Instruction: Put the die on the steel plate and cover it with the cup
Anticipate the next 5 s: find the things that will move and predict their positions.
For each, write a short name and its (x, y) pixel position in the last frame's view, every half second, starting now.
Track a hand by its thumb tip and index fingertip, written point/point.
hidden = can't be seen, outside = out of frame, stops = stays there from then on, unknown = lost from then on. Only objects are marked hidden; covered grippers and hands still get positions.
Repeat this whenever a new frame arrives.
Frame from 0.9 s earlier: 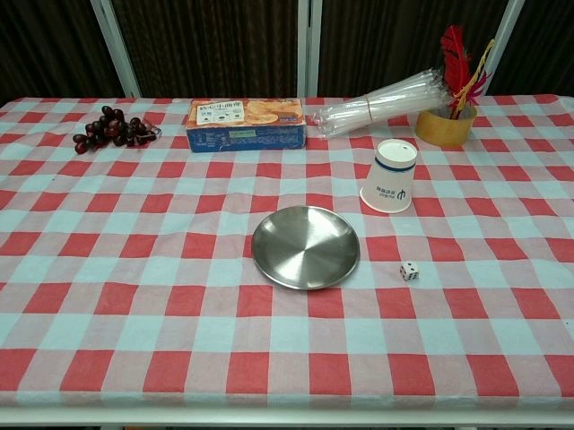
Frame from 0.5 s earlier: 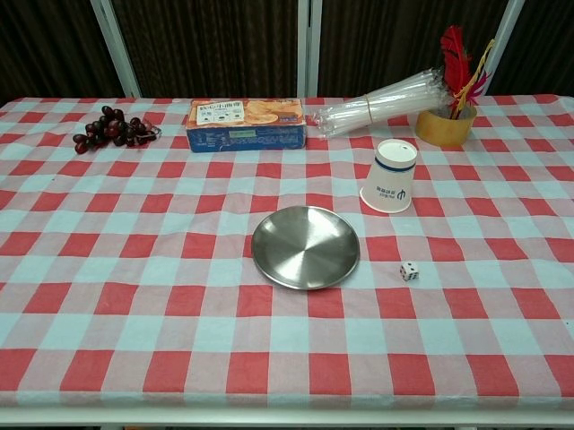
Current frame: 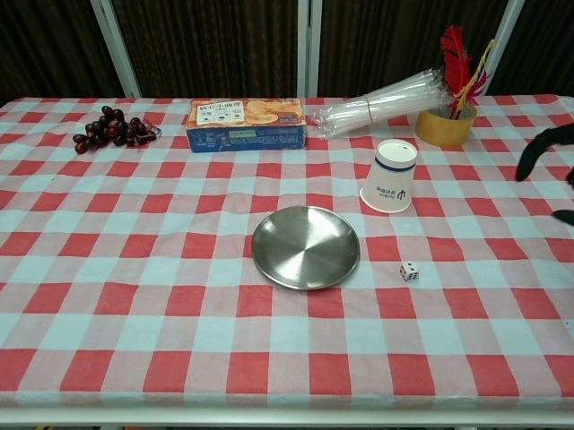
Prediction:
white die: (409, 271) (409, 271) (399, 265) (338, 249) (309, 252) (306, 254) (306, 254) (306, 254) hidden hidden hidden
white paper cup: (390, 177) (390, 177) (390, 177) (390, 177) (390, 177) (390, 177) (390, 177) (374, 172) (324, 207) (301, 225) (299, 231)
five-fingered robot hand: (553, 214)/(519, 178) (454, 260)/(430, 237) (408, 269)/(392, 254) (343, 254)/(331, 241) (335, 218)/(321, 189) (416, 170)/(406, 124) (410, 176)/(406, 133) (383, 173)/(377, 134) (334, 212)/(318, 169) (310, 230)/(291, 188) (308, 236)/(287, 194)

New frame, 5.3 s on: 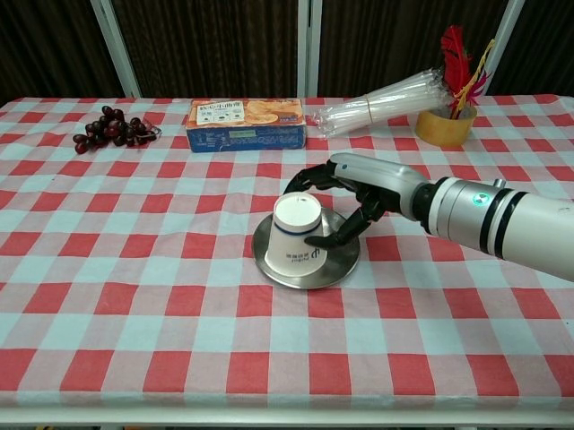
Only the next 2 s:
white paper cup: (297, 236) (291, 245) (304, 207) (339, 169) (361, 181)
five-fingered robot hand: (307, 240)/(284, 197) (302, 249)/(279, 205) (314, 211)/(296, 169) (353, 171)/(338, 126) (386, 176)/(370, 120)

